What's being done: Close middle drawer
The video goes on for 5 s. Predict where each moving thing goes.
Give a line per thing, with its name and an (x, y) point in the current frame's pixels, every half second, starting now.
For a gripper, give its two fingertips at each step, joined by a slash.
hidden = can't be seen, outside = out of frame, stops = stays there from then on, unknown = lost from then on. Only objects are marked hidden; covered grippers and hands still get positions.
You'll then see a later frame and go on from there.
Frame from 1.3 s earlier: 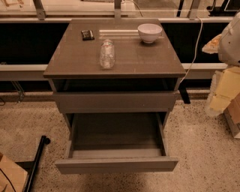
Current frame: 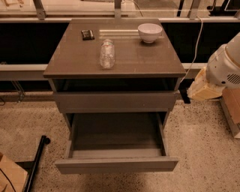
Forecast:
robot gripper: (188, 91)/(189, 96) (184, 99)/(185, 103) (179, 108)/(180, 112) (175, 116)/(176, 120) (171, 123)/(172, 127) (167, 130)/(169, 134) (164, 138)/(166, 141) (160, 147)/(161, 151) (157, 155)/(158, 158) (155, 159)/(156, 162) (152, 162)/(153, 165)

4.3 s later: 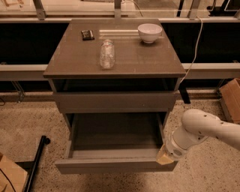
grey wooden drawer: (117, 144) (117, 144) (117, 144) (117, 140) (117, 138) (117, 137) (116, 136) (116, 133) (116, 129) (116, 127) (116, 124)
robot gripper: (156, 158)/(157, 161) (153, 161)/(154, 164) (150, 164)/(151, 168) (149, 164)/(150, 168) (148, 161)/(149, 165) (147, 159)/(149, 162) (145, 155)/(147, 159) (143, 150)/(144, 153) (139, 143)/(140, 147) (137, 137)/(138, 141) (138, 134)/(139, 137)

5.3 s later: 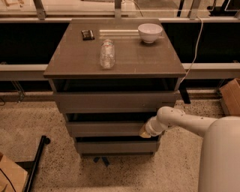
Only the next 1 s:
robot gripper: (140, 132)/(141, 135) (139, 131)/(140, 137) (141, 127)/(138, 144)

